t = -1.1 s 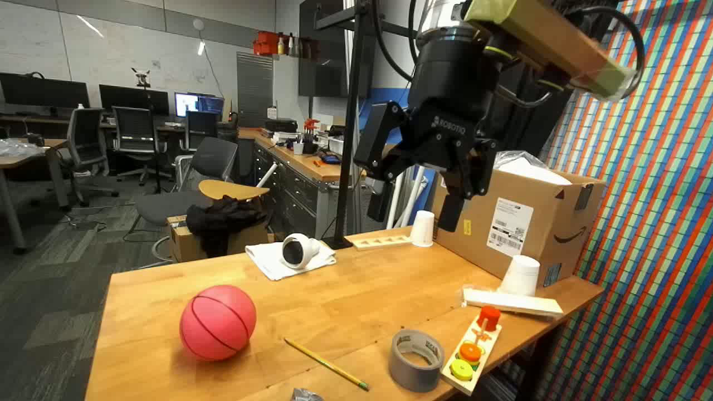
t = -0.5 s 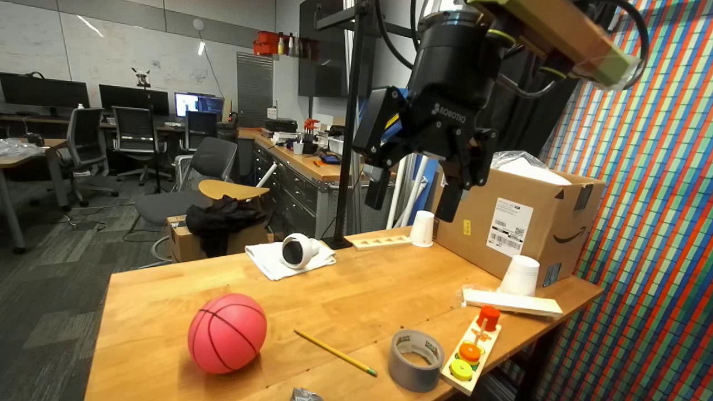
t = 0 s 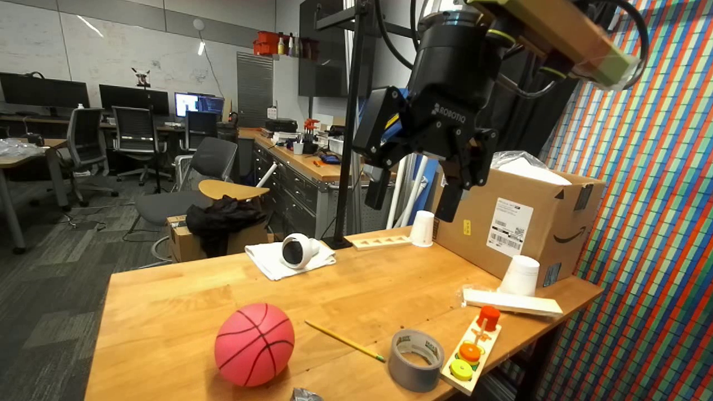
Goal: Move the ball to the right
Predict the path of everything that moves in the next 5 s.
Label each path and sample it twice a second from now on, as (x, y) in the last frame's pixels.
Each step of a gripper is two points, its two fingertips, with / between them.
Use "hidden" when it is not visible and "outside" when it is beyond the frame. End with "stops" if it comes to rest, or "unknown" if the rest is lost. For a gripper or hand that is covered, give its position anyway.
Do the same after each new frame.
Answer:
pink toy basketball: (254, 345) (250, 348) (235, 341) (243, 339) (251, 344) (248, 339) (248, 335) (261, 334) (319, 310) (386, 283) (427, 263)
yellow pencil: (345, 341) (353, 331) (361, 321) (366, 313) (369, 308) (373, 302) (376, 296) (378, 292) stops
gripper: (442, 218)/(378, 209) (432, 232)/(366, 229) (323, 254)/(241, 286) (198, 283)/(114, 341) (87, 381)/outside outside outside outside (277, 348)/(231, 374) (344, 293)/(304, 326) (346, 324)/(287, 387)

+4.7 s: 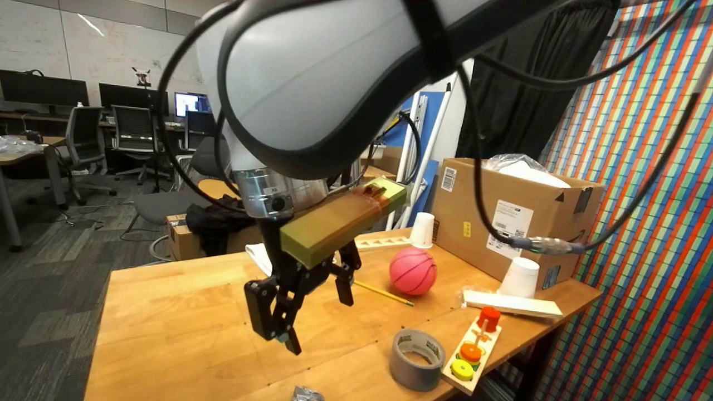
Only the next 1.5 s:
pink toy basketball: (412, 272) (439, 256) (433, 247) (424, 238)
gripper: (345, 303)/(298, 347) (344, 331)/outside stops

